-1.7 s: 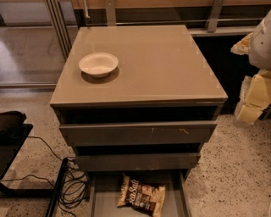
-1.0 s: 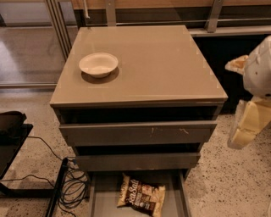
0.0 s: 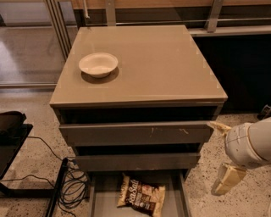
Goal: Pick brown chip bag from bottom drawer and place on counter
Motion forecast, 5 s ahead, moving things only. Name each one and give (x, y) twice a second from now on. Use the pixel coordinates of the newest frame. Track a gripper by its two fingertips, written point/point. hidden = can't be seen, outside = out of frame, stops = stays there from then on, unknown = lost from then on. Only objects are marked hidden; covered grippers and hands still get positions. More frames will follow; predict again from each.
robot gripper: (207, 123)/(216, 193) (198, 133)/(204, 199) (189, 143)/(193, 204) (182, 151)/(183, 208) (180, 156)/(178, 208) (178, 160)/(172, 209) (173, 161)/(166, 208) (168, 161)/(160, 206) (165, 165)/(159, 208) (163, 171)/(159, 211) (161, 172)/(158, 211)

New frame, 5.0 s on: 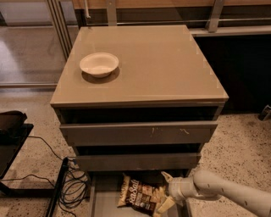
brown chip bag: (142, 196) (142, 196) (142, 196) (142, 196) (142, 195) (140, 199) (139, 200) (139, 200) (141, 200) (145, 198) (152, 194)
robot gripper: (161, 172)/(158, 211) (160, 176)/(155, 214) (159, 180)/(152, 215) (157, 183)/(149, 215) (154, 184)/(144, 215) (150, 189)/(142, 209) (147, 192)/(142, 205) (146, 194)/(142, 204) (148, 194)/(144, 203) (152, 193)/(150, 200) (160, 190)/(158, 198)

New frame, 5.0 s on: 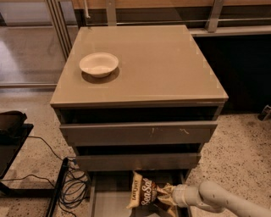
brown chip bag: (152, 194) (154, 192) (156, 189) (159, 182) (166, 174) (169, 165) (172, 156) (175, 146) (177, 132) (178, 112) (175, 103)
robot gripper: (160, 190)/(158, 198) (163, 186)/(160, 194) (165, 183)/(162, 191) (169, 175)/(166, 184) (177, 167)/(174, 177) (181, 158)/(177, 169) (186, 148)/(183, 160) (192, 135)/(188, 148) (197, 119)/(192, 132) (202, 98)/(197, 115) (198, 89)/(193, 106)

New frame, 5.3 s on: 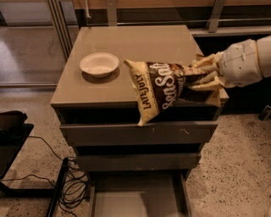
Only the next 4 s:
brown chip bag: (170, 86) (166, 70) (167, 68) (163, 64) (159, 58) (157, 56) (155, 54) (156, 58) (156, 62)
robot gripper: (192, 69)/(188, 86) (186, 54)/(181, 70) (184, 54)/(178, 70) (181, 54)/(173, 68) (177, 50)/(167, 63) (175, 48)/(166, 61) (174, 46)/(164, 58) (179, 40)/(162, 67) (184, 34)/(159, 75)

